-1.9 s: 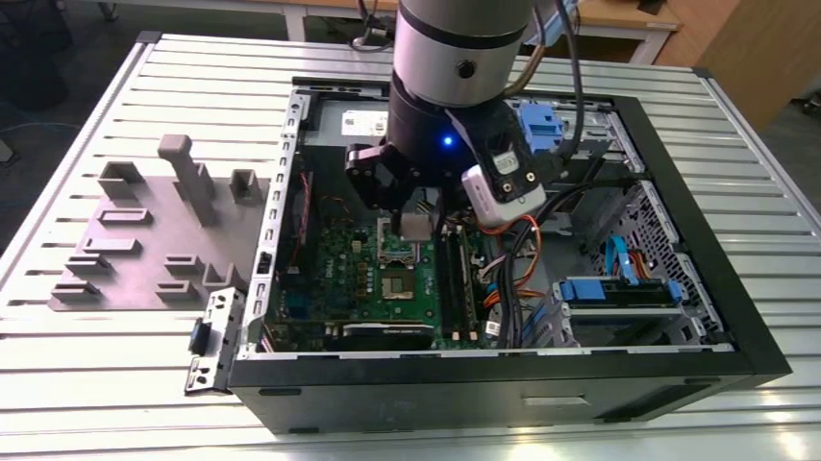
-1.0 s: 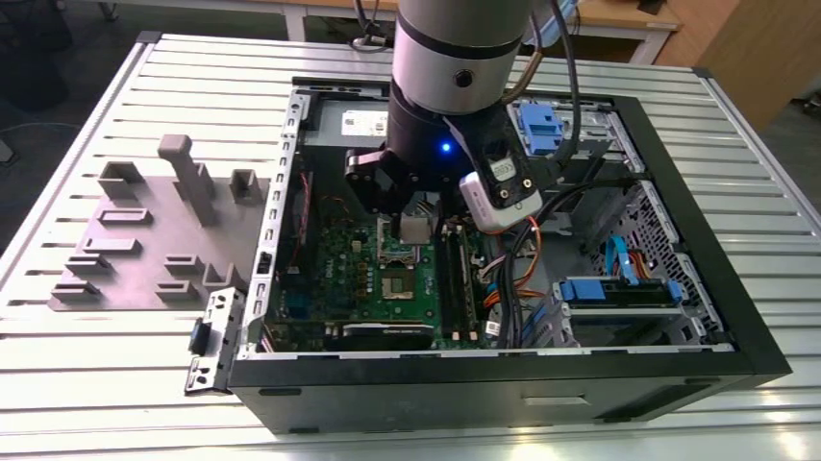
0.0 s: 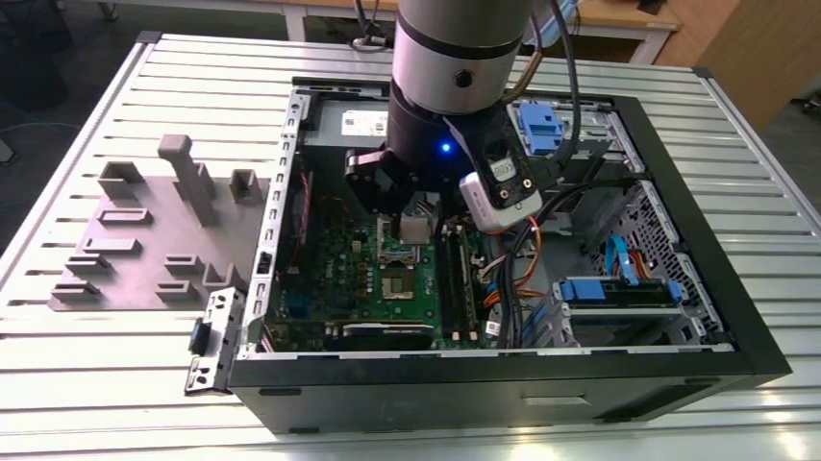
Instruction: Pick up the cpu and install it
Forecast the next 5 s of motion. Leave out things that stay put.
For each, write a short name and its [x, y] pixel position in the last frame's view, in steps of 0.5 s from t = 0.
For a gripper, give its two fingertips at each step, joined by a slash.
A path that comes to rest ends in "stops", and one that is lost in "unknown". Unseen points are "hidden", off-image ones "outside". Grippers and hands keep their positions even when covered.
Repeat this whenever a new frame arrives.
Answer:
square silver CPU: [414, 230] [414, 234] [413, 237] [412, 240] [412, 242] [412, 242] [412, 244] [411, 247] [409, 251] [407, 256] [405, 260]
gripper: [438, 234]/[403, 234] [437, 237]/[402, 237] [436, 241]/[402, 242] [435, 246]/[402, 246] [435, 246]/[401, 246] [435, 246]/[401, 246] [435, 246]/[401, 246] [434, 250]/[401, 250] [430, 255]/[397, 255] [429, 259]/[397, 259] [428, 263]/[397, 263]

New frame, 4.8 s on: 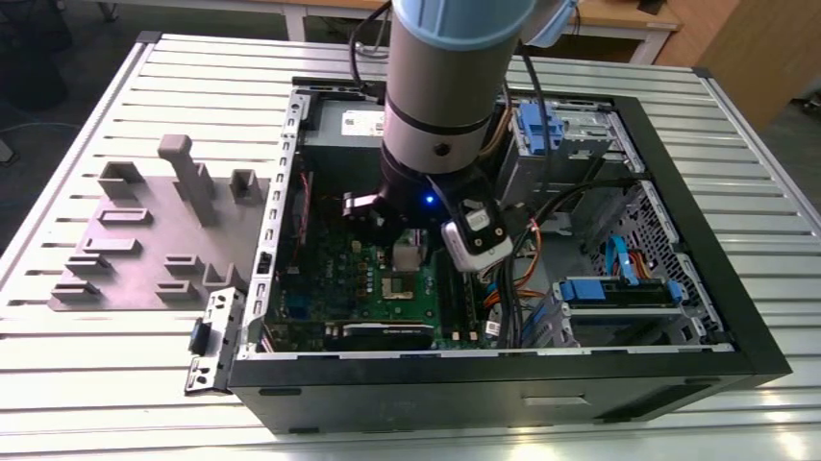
square silver CPU: [405, 259] [405, 262] [404, 265] [403, 269] [400, 273] [399, 276] [398, 278] stops
gripper: [428, 262]/[397, 262] [428, 266]/[396, 266] [427, 269]/[396, 269] [425, 273]/[395, 273] [424, 277]/[394, 277] [422, 281]/[392, 281] stops

